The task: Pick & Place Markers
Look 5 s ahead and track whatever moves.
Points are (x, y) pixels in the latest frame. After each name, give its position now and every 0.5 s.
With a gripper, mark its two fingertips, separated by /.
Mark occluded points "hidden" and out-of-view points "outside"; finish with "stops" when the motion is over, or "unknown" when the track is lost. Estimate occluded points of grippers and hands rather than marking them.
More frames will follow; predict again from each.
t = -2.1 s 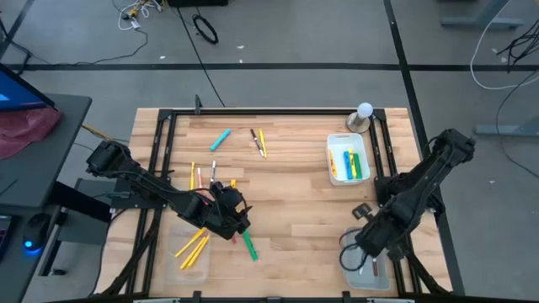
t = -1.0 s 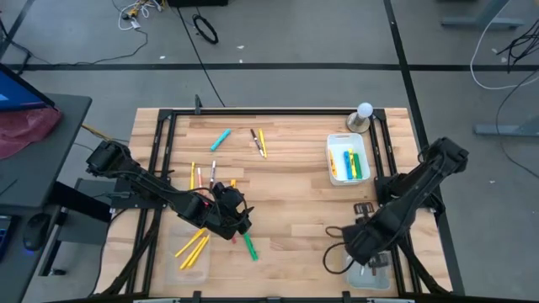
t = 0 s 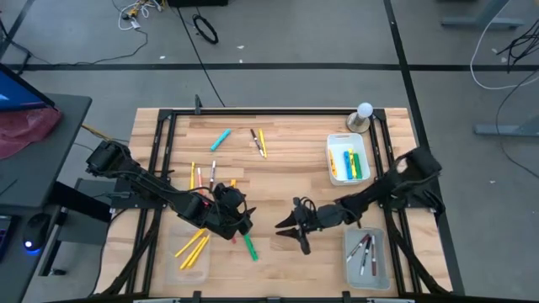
yellow marker: (192, 177) (192, 177) (192, 177) (192, 177) (192, 177) (192, 177) (192, 177) (192, 177) (190, 175) (191, 185) (188, 244)
robot's left gripper: (246, 196)/(255, 208) (248, 197)/(257, 208) (251, 174)/(262, 185) (228, 164)/(239, 174) (204, 148)/(215, 157) (192, 146)/(203, 155) (181, 172)/(193, 177) (188, 176)/(194, 178) (188, 170)/(189, 170) (208, 175)/(209, 175) (185, 243)/(186, 244)
robot's right gripper: (276, 233)/(275, 227) (270, 221)/(272, 212) stops

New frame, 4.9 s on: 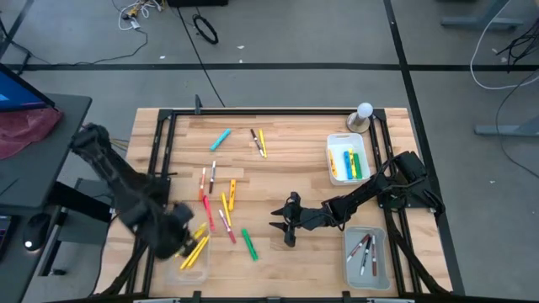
robot's left gripper: (191, 236)/(192, 237) (186, 248)/(188, 250) (191, 245)/(194, 248) (174, 245)/(180, 252) (224, 207)/(227, 215) (244, 179)/(245, 181) (241, 165)/(243, 167) (242, 174)/(243, 176) stops
robot's right gripper: (269, 223)/(271, 213) (268, 219)/(270, 210) (268, 219)/(270, 210) (268, 219)/(270, 210) (268, 219)/(270, 210) (266, 212)/(269, 204) (253, 167)/(257, 159) (252, 146)/(257, 140) (256, 147)/(261, 142) (257, 152)/(263, 147) (258, 160)/(263, 155)

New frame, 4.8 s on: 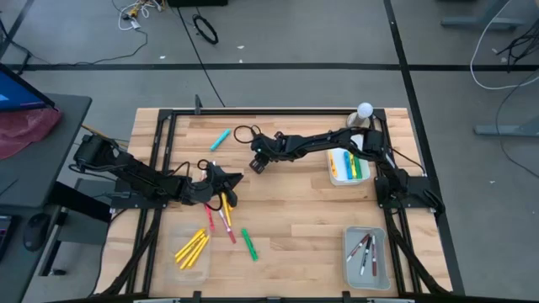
brown and white marker: (257, 142) (257, 142) (257, 142) (257, 142) (255, 144) (258, 159) (307, 209) (378, 252) (365, 252) hidden hidden
robot's left gripper: (242, 174)/(243, 176) (242, 175)/(243, 177) (242, 177)/(243, 179) (243, 177)/(244, 179) (243, 177)/(244, 179) (243, 182)/(245, 184) (242, 187)/(243, 189) stops
robot's right gripper: (259, 155)/(264, 149) (258, 162)/(263, 156) (260, 160)/(262, 158) (250, 157)/(259, 150) (256, 155)/(260, 152) (262, 168)/(263, 167) (310, 225)/(310, 224) (400, 273)/(401, 273) (369, 265)/(370, 264) (360, 263)/(365, 261) (354, 259)/(364, 254)

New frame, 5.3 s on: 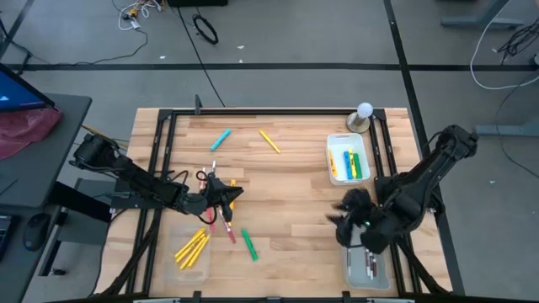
yellow marker: (269, 141) (269, 141) (270, 141) (269, 145) (267, 165) (264, 204) (259, 225) (251, 220) (244, 214) hidden hidden
robot's left gripper: (242, 189)/(243, 190) (242, 188)/(243, 190) (242, 188)/(243, 190) (242, 188)/(243, 190) (241, 198)/(242, 200) (238, 210)/(238, 214) (247, 205)/(246, 223) (266, 204)/(266, 217) (256, 212)/(256, 215) (217, 226)/(218, 228) (198, 255)/(199, 257)
robot's right gripper: (327, 217)/(333, 207) (271, 167)/(278, 158) (265, 148)/(271, 141) (275, 154)/(278, 150) (276, 179)/(277, 179) (276, 215)/(277, 214) (270, 218)/(270, 217) (266, 213)/(266, 213) (267, 215)/(267, 209) stops

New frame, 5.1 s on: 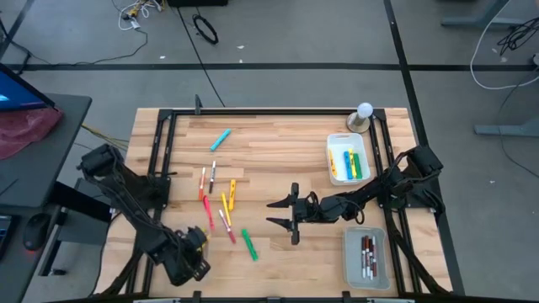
green marker: (249, 244) (249, 244) (249, 244) (249, 244) (249, 244) (254, 243) (278, 243) (297, 257) (294, 254) (304, 210) (324, 168)
robot's left gripper: (200, 258)/(202, 260) (201, 257)/(204, 264) (212, 228)/(214, 240) (218, 193)/(225, 202) (223, 191)/(230, 199) stops
robot's right gripper: (266, 218)/(267, 206) (266, 219)/(267, 206) (266, 216)/(267, 205) (263, 223)/(265, 209) (243, 239)/(242, 222) (247, 244)/(239, 230) (261, 235)/(254, 224) (301, 254)/(292, 243) (304, 254)/(299, 245) (296, 218)/(295, 216) (345, 164)/(347, 163)

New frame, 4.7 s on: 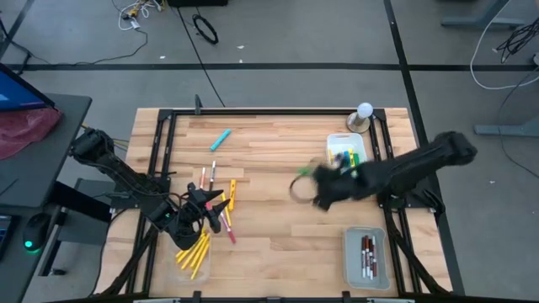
green marker: (314, 175) (330, 164) (338, 159) (341, 159) stops
dark and white marker: (212, 177) (212, 177) (212, 177) (212, 177) (212, 177) (212, 177) hidden hidden (229, 177) (252, 185) (264, 193)
robot's left gripper: (224, 191)/(230, 200) (224, 191)/(230, 200) (224, 191)/(230, 200) (224, 191)/(230, 200) (226, 184)/(233, 192) (209, 174)/(218, 178) (209, 172)/(217, 176) (213, 173)/(217, 175) (223, 176)/(225, 177) (268, 185)/(268, 185) (269, 196)/(269, 196)
robot's right gripper: (315, 182)/(317, 180) (342, 169)/(344, 168) (337, 162)/(341, 161) (334, 159)/(343, 156) (308, 175)/(310, 165) (277, 216)/(278, 204) (273, 217)/(274, 205) (273, 217)/(274, 205) (276, 216)/(277, 204) (272, 220)/(273, 209) (274, 220)/(275, 208)

